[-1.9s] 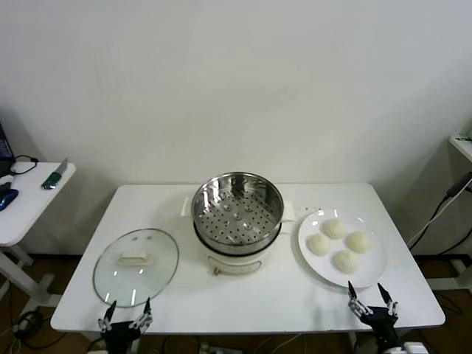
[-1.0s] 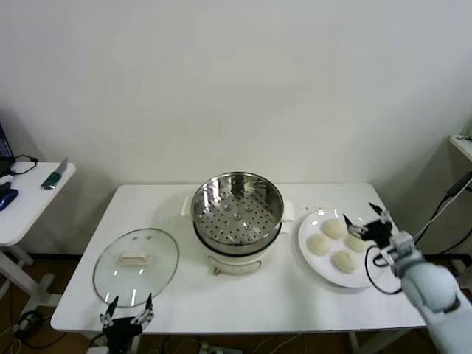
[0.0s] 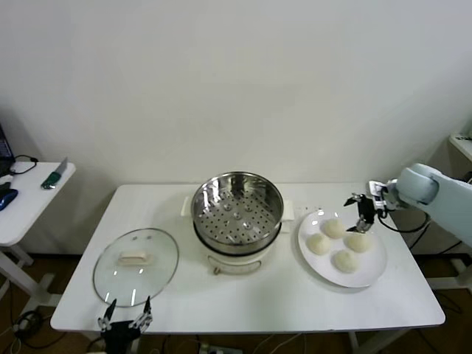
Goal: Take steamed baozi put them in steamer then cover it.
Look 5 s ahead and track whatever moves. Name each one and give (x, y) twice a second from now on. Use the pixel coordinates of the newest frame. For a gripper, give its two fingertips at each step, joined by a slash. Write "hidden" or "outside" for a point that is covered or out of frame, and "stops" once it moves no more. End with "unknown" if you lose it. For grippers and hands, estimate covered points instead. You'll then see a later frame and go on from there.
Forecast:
white baozi: (333, 229) (333, 229) (333, 229) (332, 228) (332, 227) (332, 219) (314, 181) (273, 174) (249, 188) (243, 194) (239, 198)
robot's right gripper: (349, 217)/(351, 241) (344, 219)/(348, 241) (338, 224)/(342, 245) (337, 225)/(341, 246) (335, 229)/(338, 245) (332, 217)/(338, 233) (307, 170)/(320, 186) (259, 174)/(278, 185) (241, 192)/(260, 200) (237, 195)/(254, 203) (233, 194)/(255, 205)

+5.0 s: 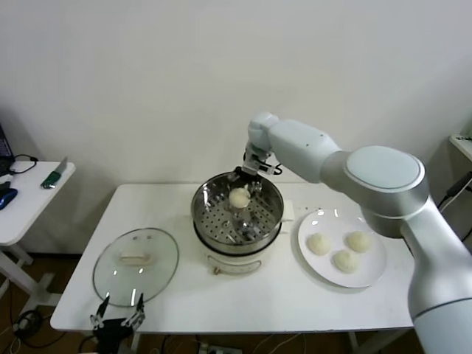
white baozi: (319, 244) (319, 244) (319, 244) (319, 244) (318, 244) (318, 244) (318, 244) (316, 228) (314, 209) (312, 189) (262, 181)
robot's left gripper: (113, 310)/(145, 307) (113, 309)/(145, 306) (113, 305)/(146, 302) (112, 301)/(145, 298) (111, 306)/(144, 303) (109, 308)/(142, 305) (109, 309)/(142, 307) (109, 308)/(141, 306) (109, 306)/(141, 304) (110, 303)/(143, 301) (110, 300)/(143, 298)
robot's right gripper: (233, 194)/(255, 205) (246, 175)/(269, 189) (312, 176)/(327, 198) (342, 211)/(350, 235) (332, 231)/(339, 255) (324, 237)/(329, 260) (321, 240)/(325, 263) (321, 241)/(324, 260) (323, 226)/(328, 245) (306, 182)/(312, 203) (251, 179)/(258, 201)

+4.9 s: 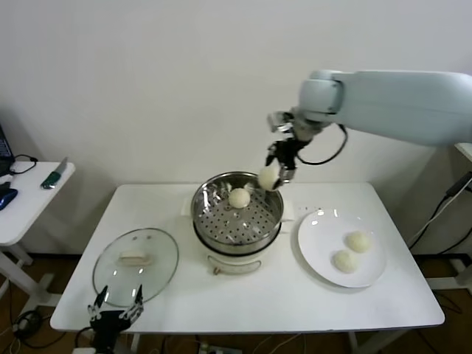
white baozi: (270, 178) (231, 195) (220, 207) (213, 214) stops
white baozi: (346, 261) (346, 261) (346, 261) (346, 261) (346, 261) (346, 261) (346, 261) (346, 261) (346, 261) (346, 259) (342, 247)
robot's right gripper: (261, 177)/(268, 198) (227, 196)/(235, 216) (214, 209)/(221, 228) (212, 207)/(220, 228) (237, 187)/(245, 211) (317, 197)/(325, 223) (352, 232)/(359, 259) (352, 247)/(358, 273) (348, 256)/(353, 281) (347, 261)/(351, 282) (343, 242)/(349, 262)

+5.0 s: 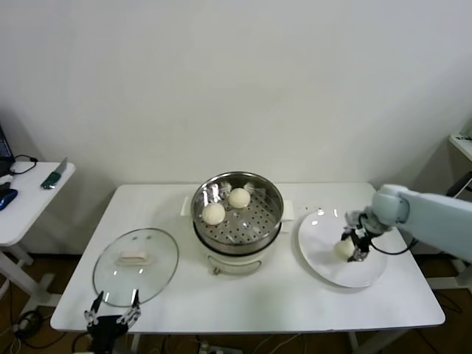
white baozi: (344, 250) (314, 201) (270, 202) (245, 223) (236, 233) stops
robot's right gripper: (344, 245)/(350, 265) (309, 191)/(323, 211) (253, 204)/(275, 217) (233, 227)/(255, 236) (227, 235)/(249, 243) (222, 229)/(248, 240) (264, 200)/(286, 220) (346, 202)/(357, 227) (369, 224)/(377, 249) (366, 235)/(373, 258) (362, 239)/(368, 262)

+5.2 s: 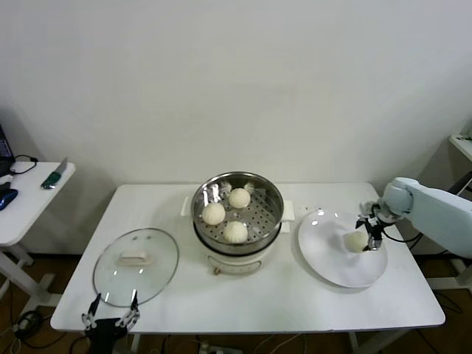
white baozi: (358, 242) (358, 242) (338, 216) (318, 190) (293, 181) (261, 195) (259, 209) stops
robot's right gripper: (360, 238)/(366, 261) (360, 242)/(365, 261) (361, 233)/(366, 250) (336, 187)/(341, 206) (287, 176)/(293, 196) (264, 196)/(270, 215) (263, 209)/(269, 227) (261, 209)/(268, 228) (259, 202)/(267, 226) (259, 167)/(257, 193) (291, 143)/(275, 166)

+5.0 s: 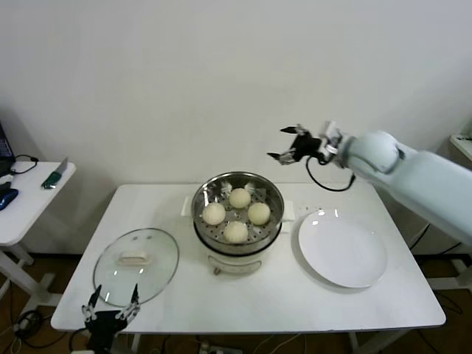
glass lid with white handle: (136, 267) (136, 267) (136, 267) (136, 267) (136, 267) (136, 267) (136, 267) (136, 267) (135, 263) (134, 259) (125, 249)
robot's left gripper: (104, 300)/(138, 298) (98, 292)/(133, 290) (81, 277)/(118, 277) (75, 263)/(109, 271) (99, 270)/(119, 282) (111, 269)/(126, 282) (118, 258)/(130, 271) (120, 256)/(131, 269) (125, 259)/(129, 265) (126, 257)/(127, 258) (116, 244)/(117, 245)
robot's right gripper: (291, 143)/(275, 166) (336, 164)/(311, 177) (376, 234)/(349, 237) (375, 274)/(348, 273) (372, 284)/(344, 281) (369, 289)/(341, 286) (370, 293)/(342, 290) (370, 293)/(342, 290) (369, 292)/(341, 289) (370, 289)/(341, 286) (372, 287)/(343, 284)

